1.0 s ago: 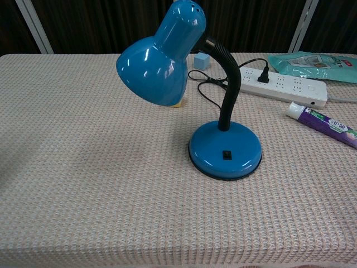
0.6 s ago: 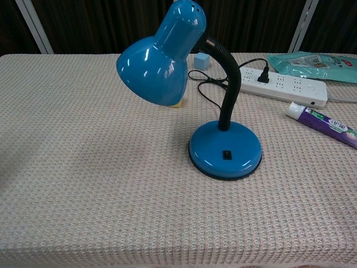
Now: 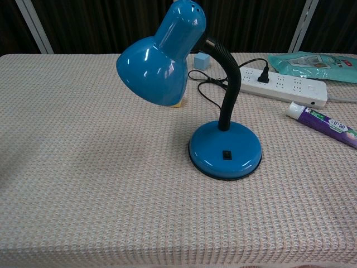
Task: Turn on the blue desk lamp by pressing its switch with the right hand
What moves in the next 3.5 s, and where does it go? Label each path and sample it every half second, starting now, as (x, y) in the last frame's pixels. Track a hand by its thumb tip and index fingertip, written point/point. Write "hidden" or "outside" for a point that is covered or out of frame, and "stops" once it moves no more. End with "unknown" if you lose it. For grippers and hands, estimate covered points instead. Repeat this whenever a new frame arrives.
right robot hand: outside outside (327, 190)/(285, 113) (277, 186)/(239, 136) (264, 191)/(228, 150) (263, 198)/(226, 155) (260, 199)/(225, 154) (257, 197)/(223, 153)

